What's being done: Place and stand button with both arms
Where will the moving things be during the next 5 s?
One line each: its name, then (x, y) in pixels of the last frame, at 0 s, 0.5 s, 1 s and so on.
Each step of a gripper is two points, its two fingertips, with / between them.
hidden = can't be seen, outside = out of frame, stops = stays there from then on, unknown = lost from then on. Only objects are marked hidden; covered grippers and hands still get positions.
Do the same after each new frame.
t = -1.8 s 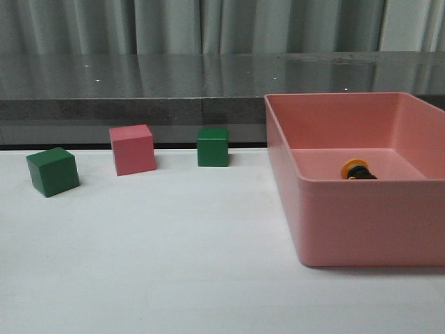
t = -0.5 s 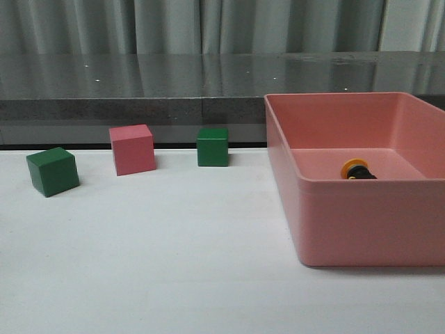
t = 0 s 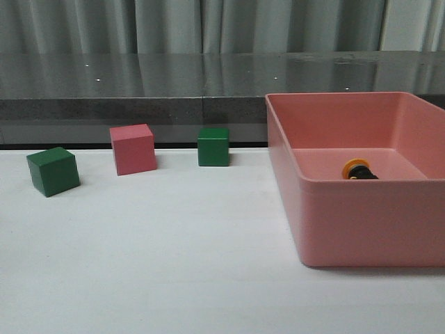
yellow-capped push button: (362, 176) (362, 176) (362, 176) (360, 155) (358, 134) (252, 154) (166, 177) (163, 207) (161, 214) stops
robot's right gripper: outside (386, 56)/(437, 61) (346, 154)/(391, 156) (345, 194)/(384, 195) (341, 144)/(368, 145) (220, 72)/(234, 66) (171, 200)/(176, 185) (171, 217)/(175, 201) (164, 204)/(175, 180) (201, 25)/(211, 21) outside

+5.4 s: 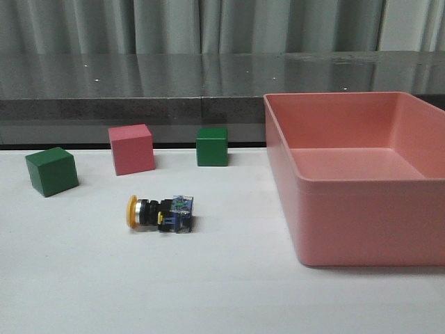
robot's left gripper: outside outside outside outside outside (65, 64)/(101, 83) (99, 106)/(140, 137) (121, 106)/(159, 140) (128, 107)/(166, 140) (121, 135)/(148, 174) (119, 99)/(131, 121)

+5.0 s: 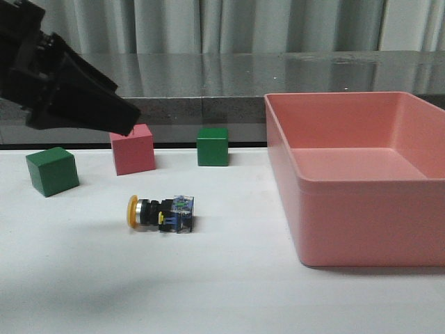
yellow-capped push button: (161, 214) (161, 214) (161, 214) (161, 214) (152, 190) (142, 160) (132, 130) (101, 124) (84, 167) (93, 201) (92, 206)
robot's left gripper: (119, 99)/(131, 121) (135, 155)/(138, 181) (145, 200)/(148, 233) (152, 194)/(156, 227) (159, 205)/(164, 238) (161, 214)/(164, 229) (136, 149)/(136, 164) (90, 107)/(79, 124) (75, 155)/(54, 169) (89, 190)/(69, 203) (89, 191)/(69, 204)

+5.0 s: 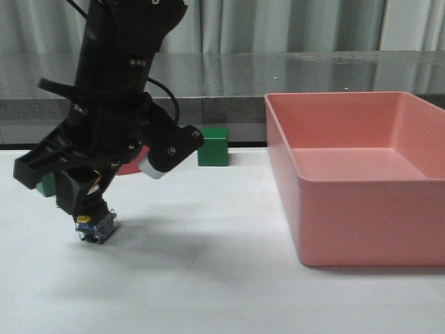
robot's left gripper: (89, 191)/(69, 204) (95, 189)/(63, 209) (98, 160)/(64, 183) (79, 98)/(58, 119) (111, 33)/(111, 33) outside outside outside outside outside outside

